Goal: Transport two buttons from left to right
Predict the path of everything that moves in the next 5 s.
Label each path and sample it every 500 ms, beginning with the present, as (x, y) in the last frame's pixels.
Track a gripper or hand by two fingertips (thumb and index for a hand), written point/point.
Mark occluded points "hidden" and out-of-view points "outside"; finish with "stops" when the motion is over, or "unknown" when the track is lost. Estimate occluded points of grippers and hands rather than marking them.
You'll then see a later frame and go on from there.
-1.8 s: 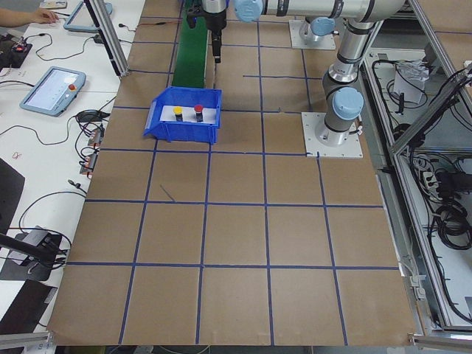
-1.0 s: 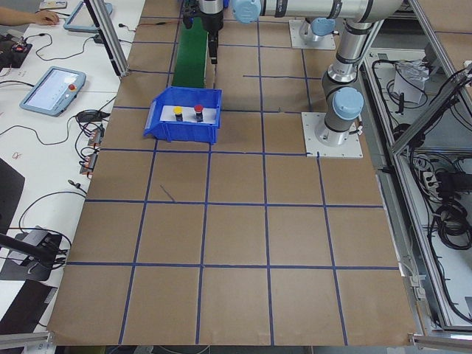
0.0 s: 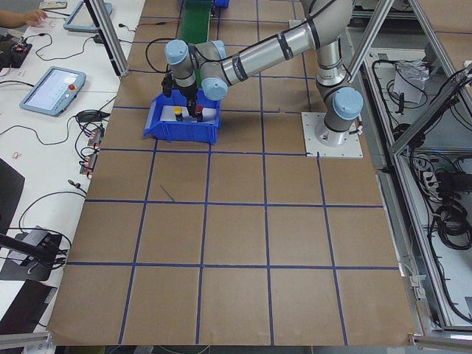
red push button: (199, 114) (199, 114) (199, 114) (196, 106) (192, 95) (189, 86) (188, 81) (188, 76) (188, 73) stops
human hand: (42, 13)/(47, 16) (38, 17)/(43, 19) (34, 20)/(38, 22) outside outside outside outside outside (21, 42)/(18, 46) (22, 41)/(20, 45) (24, 40)/(21, 44)
robot's left gripper: (195, 118)/(195, 102) (197, 122)/(197, 106) (198, 121)/(198, 108) (197, 116)/(197, 110) (195, 108)/(195, 102) (184, 87)/(185, 81) (182, 69)/(183, 63) (184, 73)/(185, 67) (186, 77)/(187, 71) (181, 74)/(183, 60) (170, 82)/(171, 67)

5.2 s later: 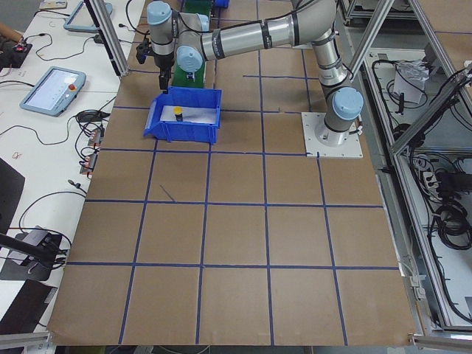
yellow push button: (178, 114) (178, 114) (178, 114) (178, 114) (178, 114) (178, 113) (177, 112) (179, 103) (185, 85) (190, 67) (189, 70)
robot's left gripper: (166, 93)/(169, 78) (174, 116)/(175, 101) (181, 120)/(181, 105) (180, 119)/(181, 108) (180, 118)/(180, 109) (179, 118)/(179, 108) (177, 115)/(177, 108) (179, 101)/(179, 93) (187, 69)/(187, 62) (190, 68)/(190, 61) (189, 73)/(189, 67)

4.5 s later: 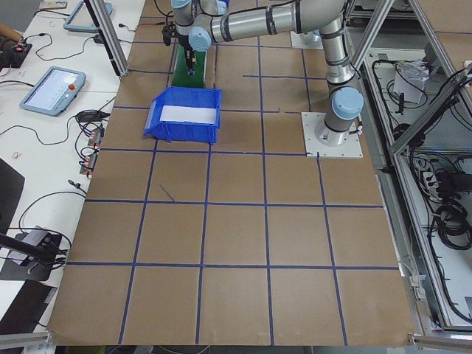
robot's left gripper: (190, 68)/(190, 61) (189, 73)/(189, 67) (188, 75)/(189, 69) (188, 78)/(189, 66) (188, 68)/(190, 54) (205, 59)/(206, 43) (225, 50)/(224, 36) (225, 57)/(224, 42) (220, 62)/(220, 48) stops

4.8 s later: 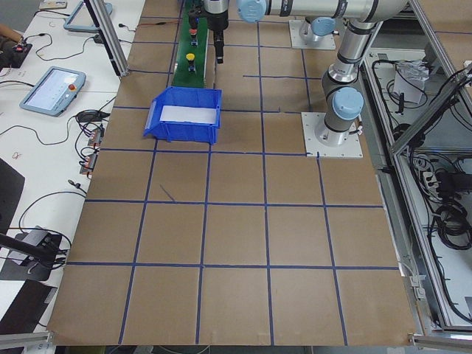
red push button: (194, 37) (194, 35) (194, 34) (194, 32) (194, 31) (195, 29) (195, 28) (195, 26) (195, 25) stops
yellow push button: (191, 62) (191, 60) (192, 58) (192, 56) (192, 55) (192, 53) (192, 51) (192, 49) (193, 47) stops

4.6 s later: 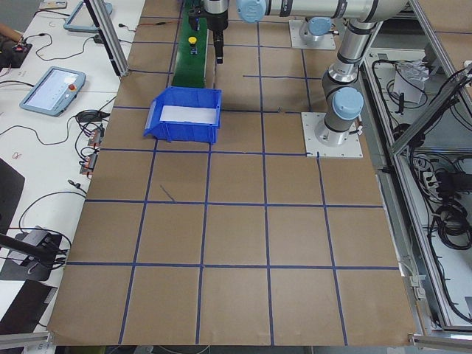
red push button: (195, 23) (195, 21) (195, 20) (196, 18) (196, 17) (196, 15) (196, 13) (196, 12) (196, 10) stops
yellow push button: (193, 46) (193, 44) (193, 42) (193, 40) (194, 39) (194, 38) (194, 36) (194, 35) (195, 33) stops
robot's right gripper: outside outside outside outside outside outside outside/(193, 1) (207, 2)/(192, 3) stops

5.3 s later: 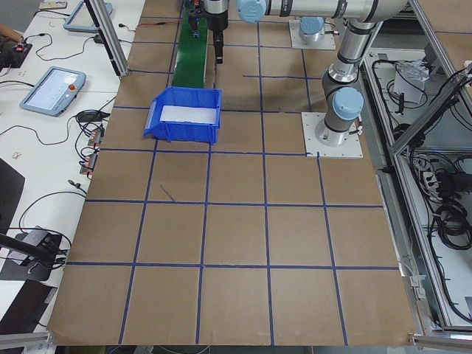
yellow push button: (195, 29) (195, 28) (195, 27) (195, 25) (195, 23) (196, 22) (196, 21) (196, 19) (196, 18) stops
robot's right gripper: (207, 6)/(192, 5) (206, 7)/(192, 5) (206, 7)/(191, 6) (203, 8)/(195, 7) outside outside outside outside outside outside (209, 0)/outside

